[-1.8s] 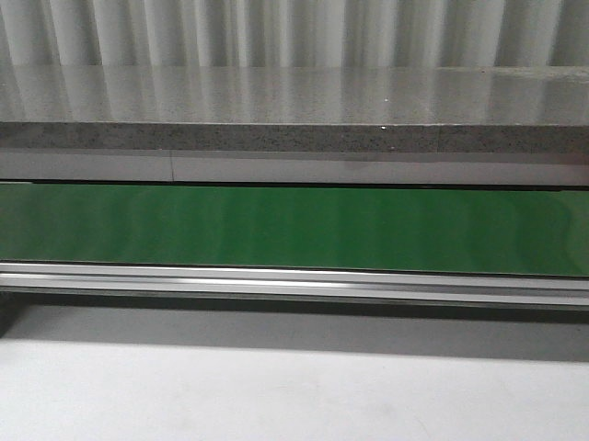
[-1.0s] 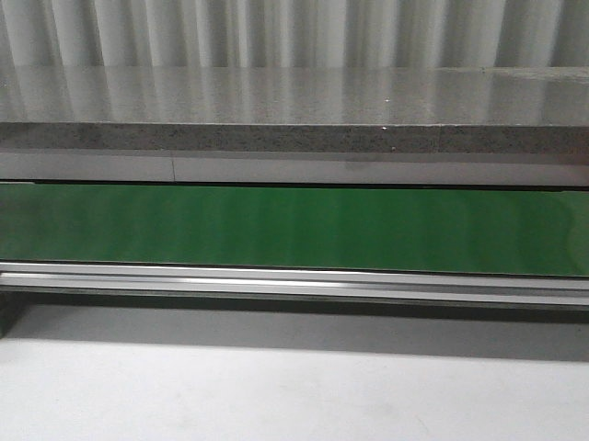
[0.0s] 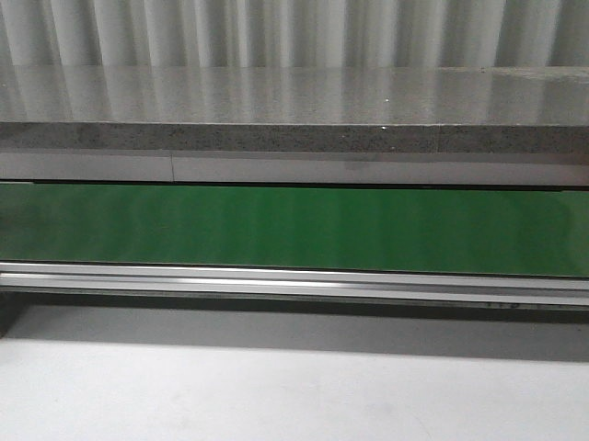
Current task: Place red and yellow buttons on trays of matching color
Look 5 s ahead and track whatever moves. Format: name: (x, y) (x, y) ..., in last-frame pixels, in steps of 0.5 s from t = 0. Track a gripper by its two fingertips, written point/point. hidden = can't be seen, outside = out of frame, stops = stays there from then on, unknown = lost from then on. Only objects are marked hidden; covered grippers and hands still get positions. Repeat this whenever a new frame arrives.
yellow mushroom push button: hidden (0, 191) (24, 188) (66, 189) (112, 189) (157, 190) (203, 191) (250, 192) (297, 193) (347, 194) (394, 195)
red mushroom push button: hidden hidden hidden hidden hidden hidden hidden (2, 186) (25, 184) (68, 185) (109, 185)

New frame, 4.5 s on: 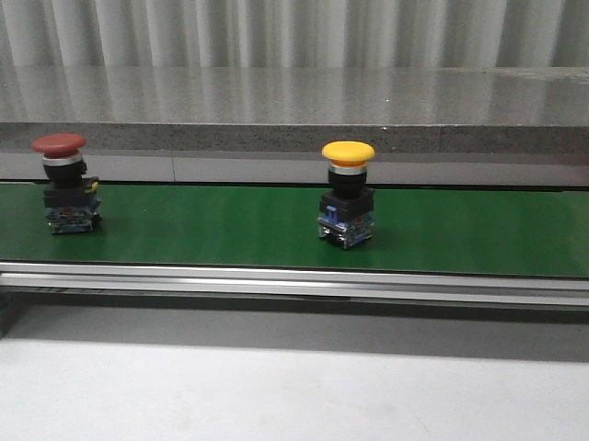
yellow mushroom push button: (347, 194) (394, 195) (443, 196) (494, 197) (540, 151) hidden hidden hidden hidden hidden hidden
red mushroom push button: (68, 185) (109, 185) (153, 185) (197, 186) (241, 187) (287, 188) (334, 189) (381, 189) (429, 190) (476, 191) (524, 192)
robot's right gripper: outside outside (536, 106)/outside (480, 166)/(542, 170) (505, 148)/(542, 151) outside outside outside outside outside outside

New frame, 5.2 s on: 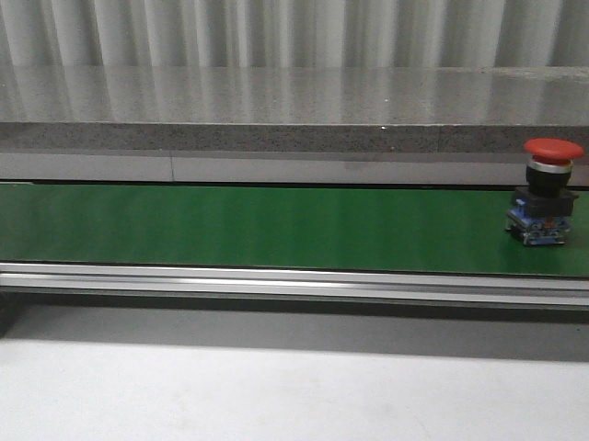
red mushroom push button: (544, 192) (585, 193) (587, 219) hidden hidden hidden hidden hidden hidden hidden hidden

